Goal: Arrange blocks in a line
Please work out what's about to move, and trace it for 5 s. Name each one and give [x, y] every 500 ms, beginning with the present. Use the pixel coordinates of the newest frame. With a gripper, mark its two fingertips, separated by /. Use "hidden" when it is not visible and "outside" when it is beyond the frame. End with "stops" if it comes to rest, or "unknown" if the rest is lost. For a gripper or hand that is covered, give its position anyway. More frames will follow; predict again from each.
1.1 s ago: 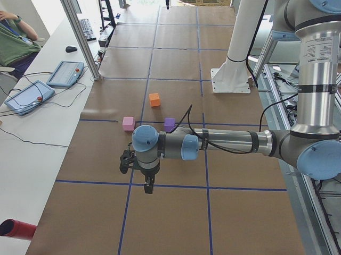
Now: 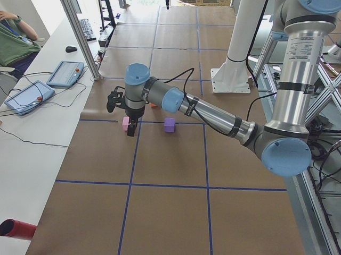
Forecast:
orange block: [155, 100] [155, 100] [155, 100] [155, 100] [155, 100] [155, 100] [155, 100] [153, 98] [151, 96] [146, 99] [141, 111]
left gripper: [131, 136]/[133, 132] [142, 102]/[143, 98] [148, 100]/[149, 96] [154, 101]/[154, 96] [156, 101]/[156, 97] [155, 102]/[155, 97] [154, 103]/[154, 98] [152, 102]/[153, 97] [149, 99]/[150, 94] [143, 102]/[145, 97] [138, 113]/[141, 109]

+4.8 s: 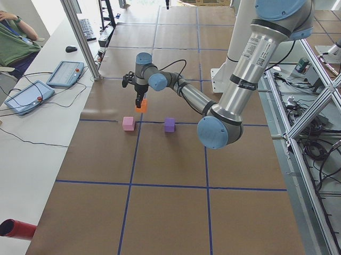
orange block: [141, 106] [142, 119] [144, 121] [146, 122] [149, 123] stops
left gripper: [138, 108]/[141, 104] [138, 121]/[141, 116] [140, 123]/[143, 118] [142, 125]/[145, 120] [144, 126]/[147, 121] [145, 126]/[148, 120] [145, 124]/[147, 119] [142, 120]/[144, 116] [138, 131]/[140, 127] [132, 155]/[135, 150] [128, 177]/[131, 171]

